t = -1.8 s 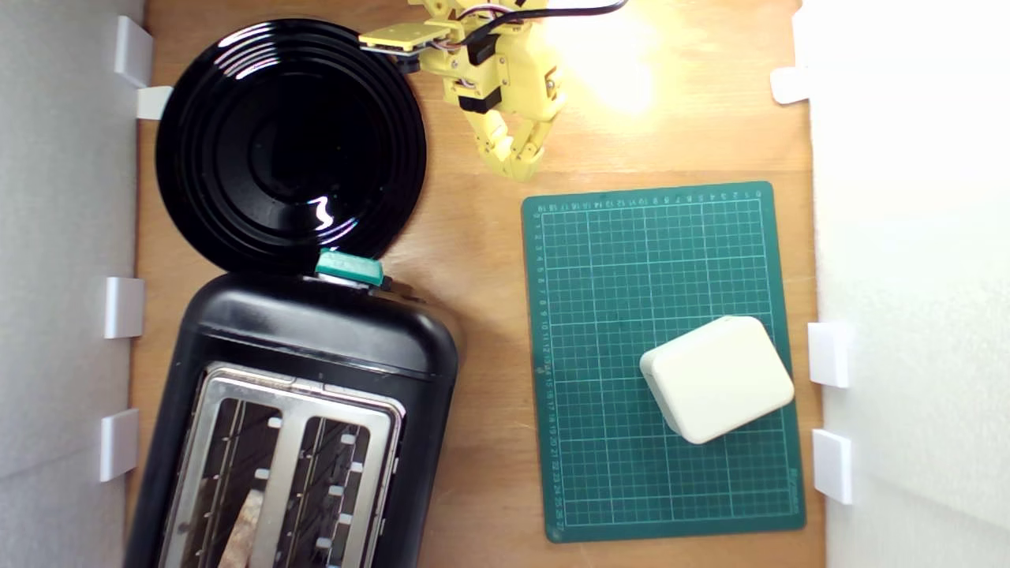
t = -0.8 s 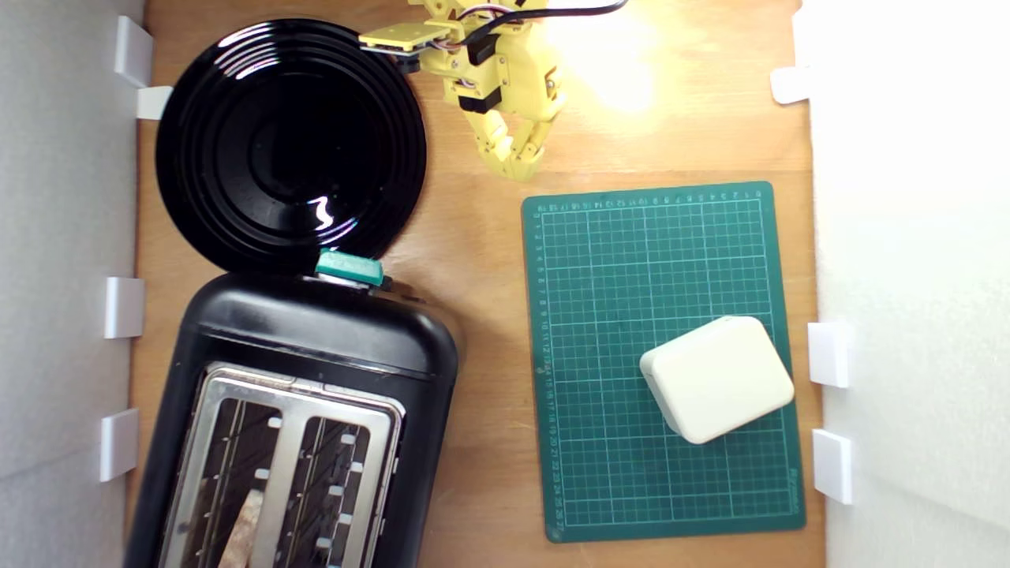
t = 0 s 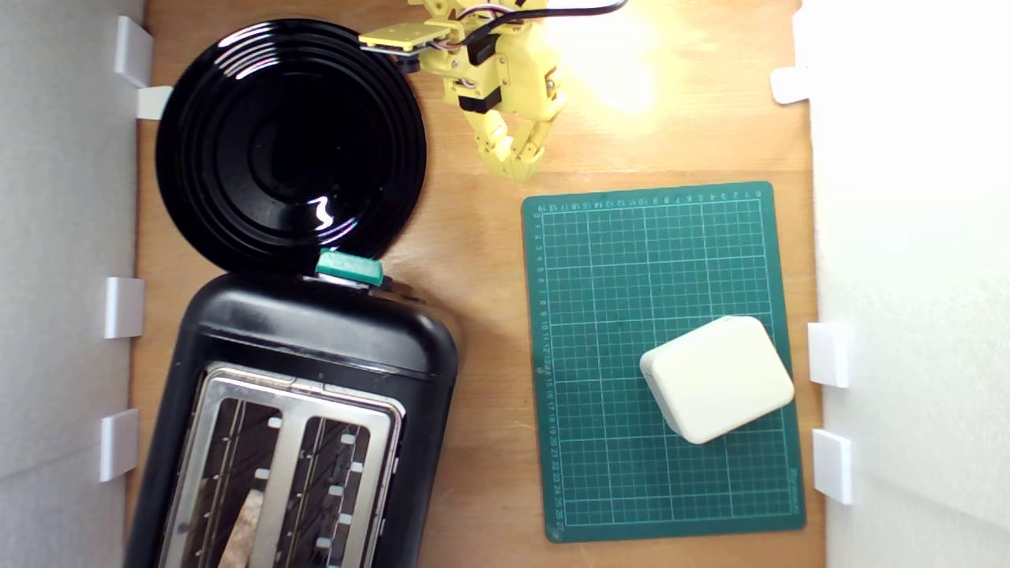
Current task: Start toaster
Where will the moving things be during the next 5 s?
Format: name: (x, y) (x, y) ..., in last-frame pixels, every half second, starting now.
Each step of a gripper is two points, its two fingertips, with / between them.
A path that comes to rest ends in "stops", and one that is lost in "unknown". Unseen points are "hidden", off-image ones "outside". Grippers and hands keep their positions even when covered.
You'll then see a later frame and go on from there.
yellow gripper: (513, 177)/(522, 175) (513, 177)/(522, 175) (513, 177)/(522, 175) (517, 177)/(528, 175) (516, 178)/(527, 177) (479, 180)/(492, 182) (408, 179)/(420, 183) (370, 236)/(382, 240) (357, 245)/(370, 249) (341, 247)/(354, 252) (336, 257)/(349, 262)

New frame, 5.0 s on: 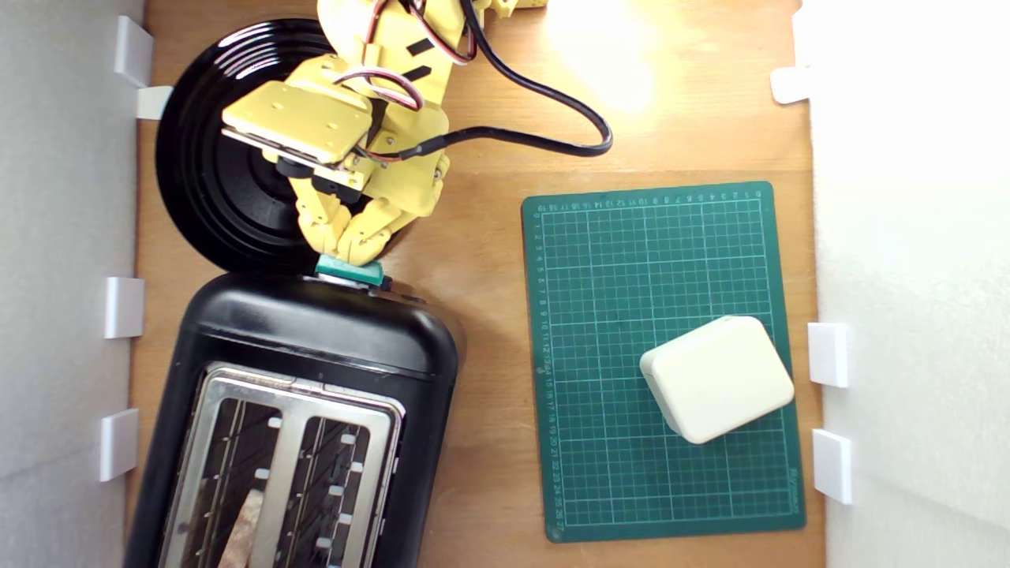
yellow gripper: (336, 257)/(349, 262) (341, 271)/(353, 275) (342, 276)/(355, 279) (350, 277)/(363, 280) (356, 278)/(368, 281) (360, 280)/(372, 283) stops

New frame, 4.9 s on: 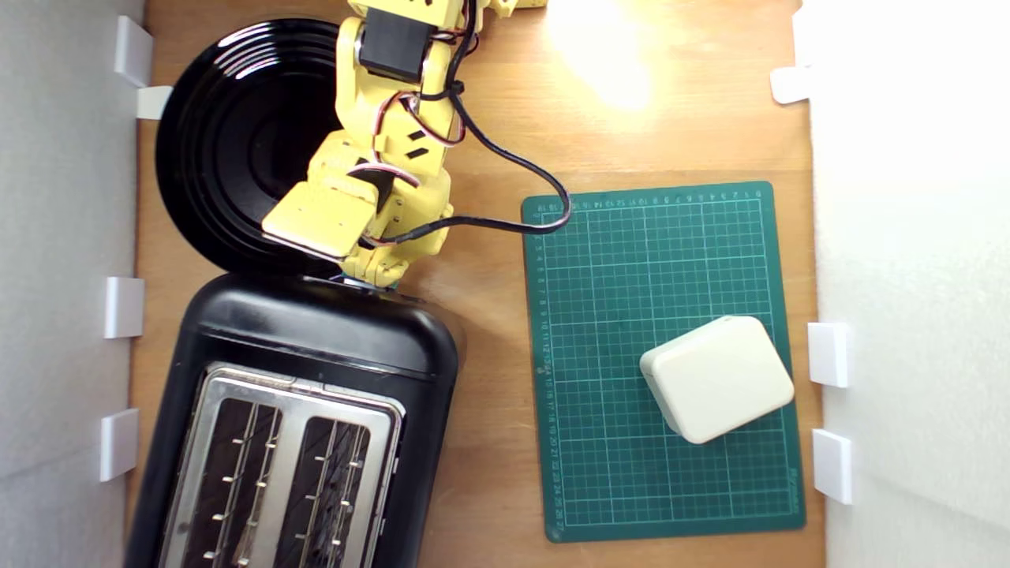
yellow gripper: (365, 279)/(376, 282) (365, 275)/(376, 278) (365, 274)/(376, 277) (376, 267)/(389, 269) (435, 226)/(449, 227) (497, 199)/(511, 199) (509, 197)/(521, 197) (493, 188)/(505, 189) (484, 180)/(496, 182) stops

